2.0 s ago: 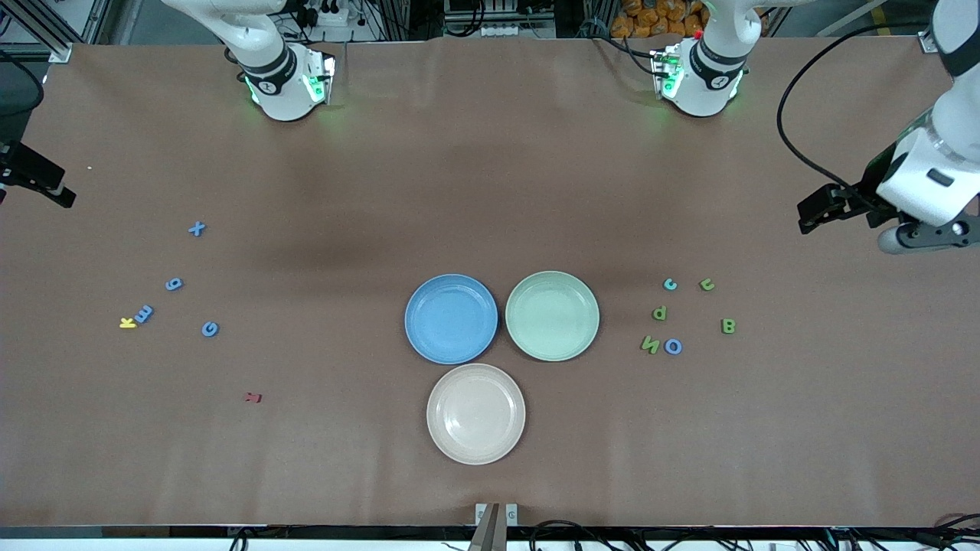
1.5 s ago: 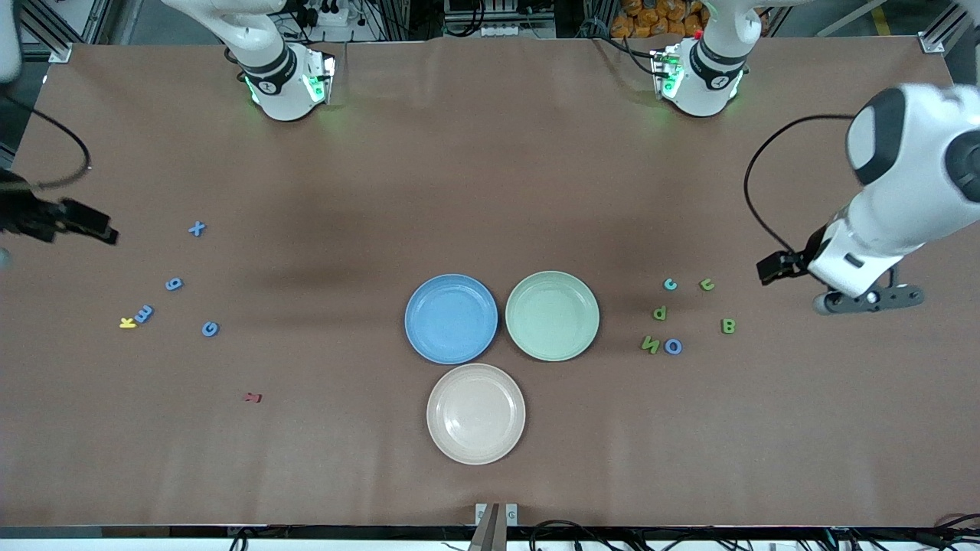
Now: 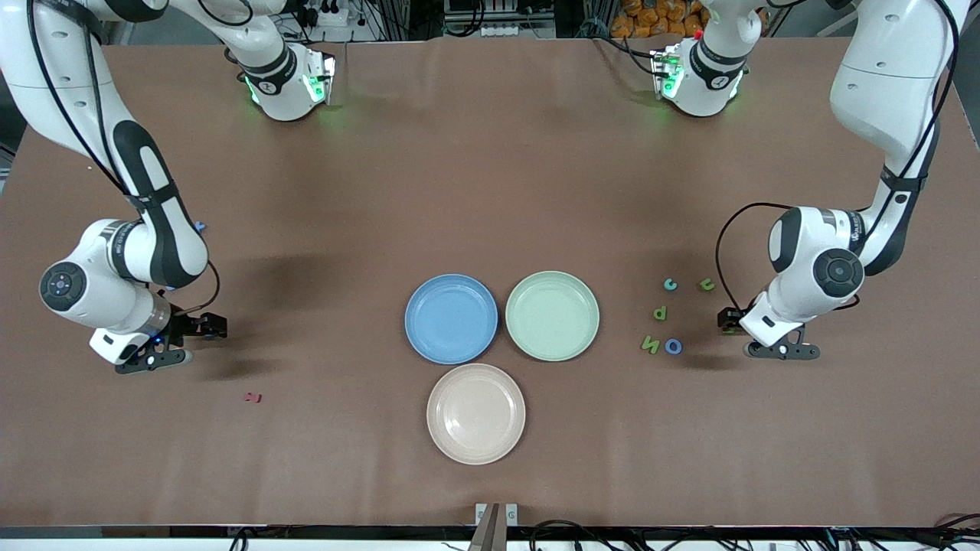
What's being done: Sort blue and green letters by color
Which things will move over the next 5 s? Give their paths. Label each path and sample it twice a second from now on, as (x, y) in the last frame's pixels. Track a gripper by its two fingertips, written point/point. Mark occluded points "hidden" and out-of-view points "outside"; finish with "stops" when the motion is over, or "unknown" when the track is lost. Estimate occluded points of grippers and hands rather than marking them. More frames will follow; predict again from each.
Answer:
blue letter G: (210, 329) (210, 329) (210, 329) (208, 330) (229, 340) (310, 343) (374, 338) (422, 331) (456, 326) stops
green letter B: (729, 326) hidden hidden hidden hidden hidden hidden hidden (556, 302) stops
robot's left gripper: (724, 328)/(760, 330) (721, 329)/(753, 331) (726, 333)/(737, 333) (706, 337)/(717, 339) (613, 318)/(625, 318) (549, 297)/(561, 295) (564, 321)/(601, 316) (632, 326)/(671, 328) (636, 313)/(673, 316) (649, 312)/(678, 315) (652, 313)/(663, 314)
robot's right gripper: (182, 342)/(222, 334) (185, 338)/(224, 329) (190, 334)/(229, 326) (196, 334)/(216, 328) (211, 340)/(226, 336) (295, 352)/(310, 352) (417, 319)/(431, 323) (406, 326)/(436, 341) (292, 364)/(330, 369) (150, 358)/(186, 364) (125, 311)/(153, 325)

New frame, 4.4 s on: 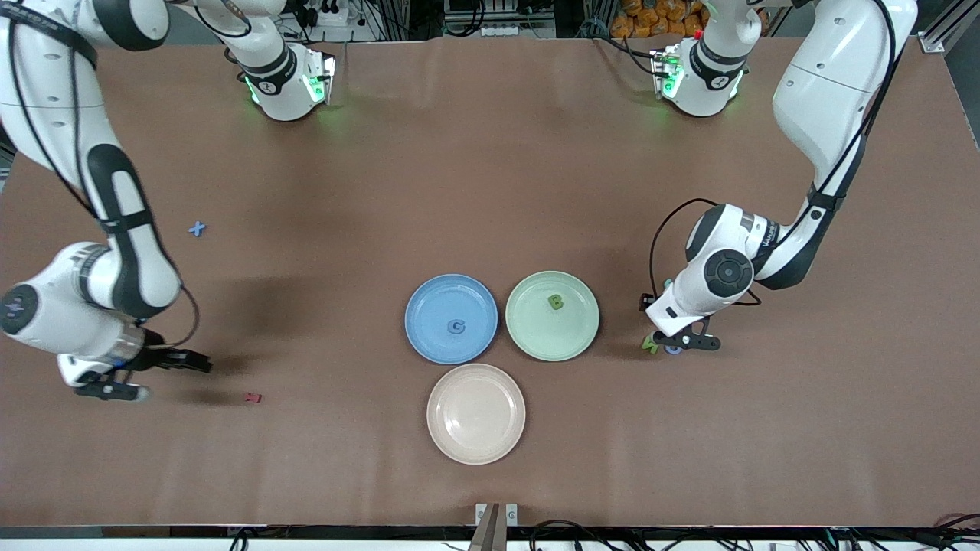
blue letter E: hidden (144, 314) (144, 314) (144, 314) (144, 314) (144, 314) (144, 314) (186, 332) (295, 327) (405, 323) (421, 323)
robot's left gripper: (647, 311)/(678, 315) (653, 312)/(665, 313) (626, 323)/(638, 324) (557, 303)/(570, 304) (546, 312)/(585, 313) (624, 347)/(666, 353) (631, 341)/(658, 358) (630, 334)/(648, 361) (640, 342)/(652, 370) (642, 344)/(645, 374) (646, 350)/(641, 377)
robot's right gripper: (170, 364)/(207, 368) (119, 314)/(148, 327) (139, 309)/(166, 324) (128, 307)/(157, 323) (128, 308)/(158, 325) (127, 307)/(154, 323) (137, 314)/(147, 319) (174, 337)/(184, 340) (284, 352)/(295, 356) (402, 324)/(412, 329) (385, 320)/(416, 337)

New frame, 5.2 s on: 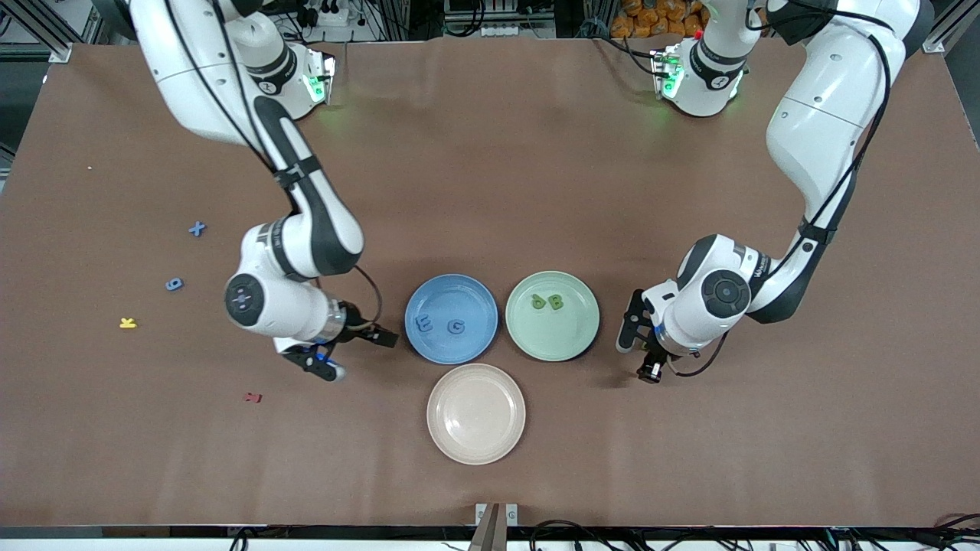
small blue looped letter: (175, 285) hidden hidden hidden hidden (175, 285) (175, 285) (175, 285) (174, 285) (170, 288) (189, 309)
robot's left gripper: (646, 349)/(640, 374) (649, 348)/(642, 372) (649, 348)/(642, 373) (652, 343)/(644, 367) (650, 341)/(640, 364) (654, 334)/(644, 357) (654, 329)/(642, 352) (647, 327)/(635, 349) (649, 327)/(637, 349) (657, 330)/(646, 353) (654, 339)/(647, 353)
robot's right gripper: (361, 322)/(395, 337) (238, 323)/(275, 328) (142, 315)/(181, 303) (148, 312)/(185, 293) (148, 294)/(183, 276) (158, 294)/(193, 276) (156, 294)/(192, 276) (152, 294)/(188, 277) (152, 293)/(188, 276) (160, 290)/(179, 282) (173, 304)/(187, 298)

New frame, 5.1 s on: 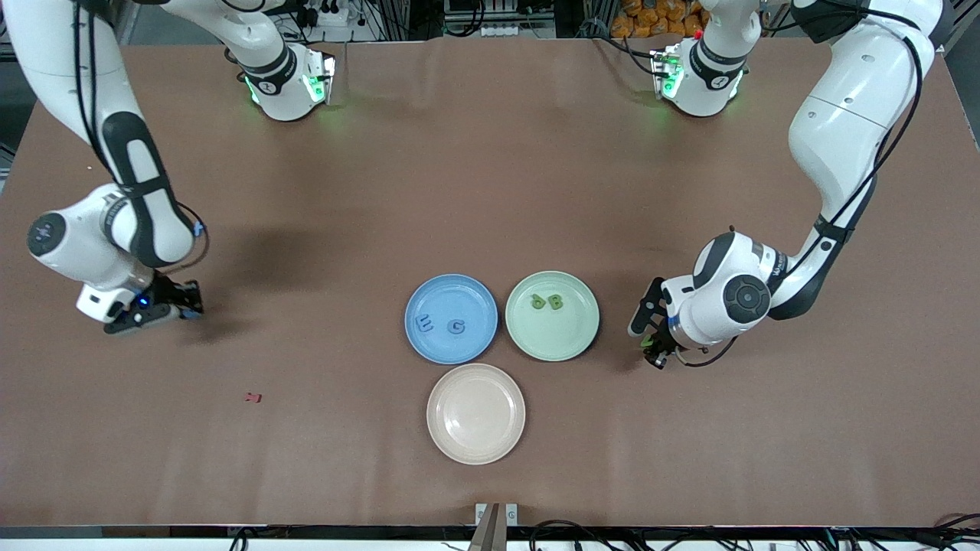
small blue looped letter: (191, 312) (313, 346) (417, 327) (444, 334) stops
green letter N: (649, 341) (624, 334) (552, 302) (538, 292) stops
robot's left gripper: (653, 340)/(647, 353) (626, 333)/(625, 349) (546, 292)/(552, 307) (523, 279)/(548, 304) (612, 294)/(658, 311) (697, 286)/(745, 293) (695, 281)/(734, 286) (702, 282)/(735, 278) (699, 288)/(730, 279) (695, 288)/(722, 280) (696, 287)/(711, 283)
robot's right gripper: (184, 313)/(198, 308) (306, 345)/(321, 344) (400, 325)/(418, 330) (356, 321)/(395, 331) (246, 320)/(290, 323) (216, 282)/(257, 281) (167, 240)/(205, 238) (170, 220)/(203, 224) (177, 221)/(208, 227) stops

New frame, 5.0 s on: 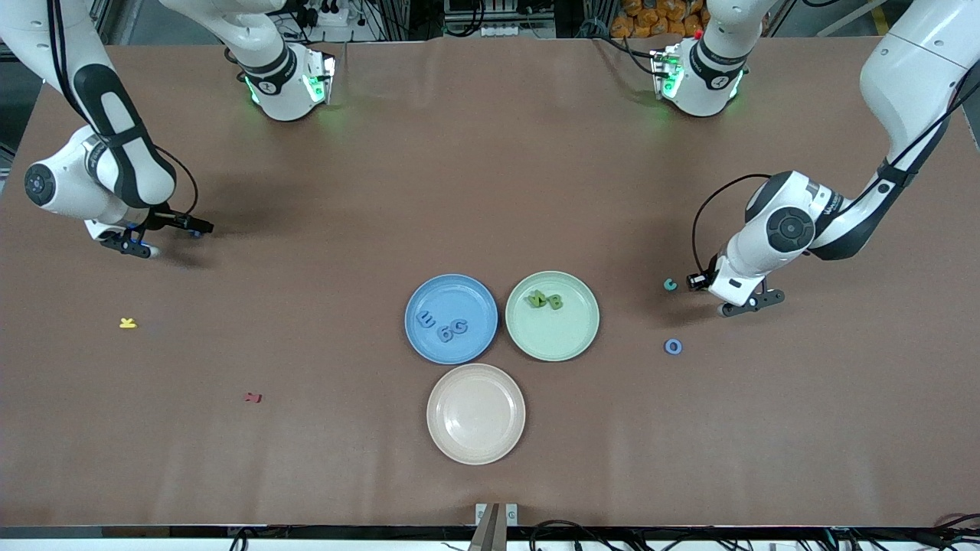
blue letter X: (198, 230) (197, 234) (203, 250) (237, 307) (297, 358) (381, 358) (448, 325) stops
robot's left gripper: (696, 287)/(711, 283) (697, 292)/(709, 290) (631, 291)/(643, 292) (547, 281)/(559, 283) (543, 308)/(583, 312) (605, 330)/(657, 332) (681, 326)/(737, 330) (752, 277)/(809, 274) (785, 239)/(846, 233) stops
robot's right gripper: (180, 219)/(210, 227) (193, 222)/(204, 225) (197, 239)/(207, 241) (234, 297)/(246, 297) (300, 352)/(310, 354) (387, 347)/(397, 351) (439, 310)/(458, 316) (417, 312)/(452, 324) (343, 347)/(383, 353) (292, 355)/(334, 354) (215, 332)/(264, 327)

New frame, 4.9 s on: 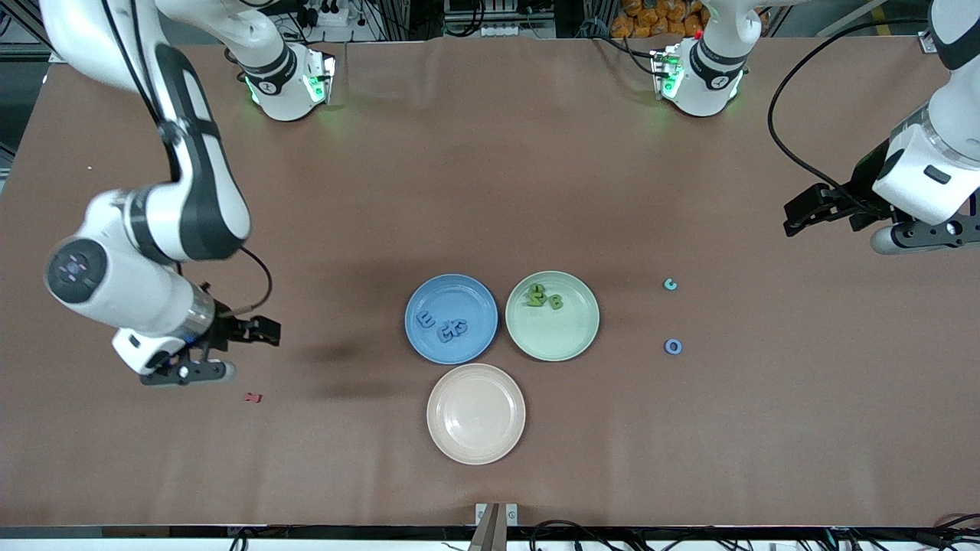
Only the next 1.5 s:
robot's right gripper: (228, 345)/(276, 340) (161, 295)/(216, 289) (107, 243)/(169, 236) (97, 215)/(160, 212)

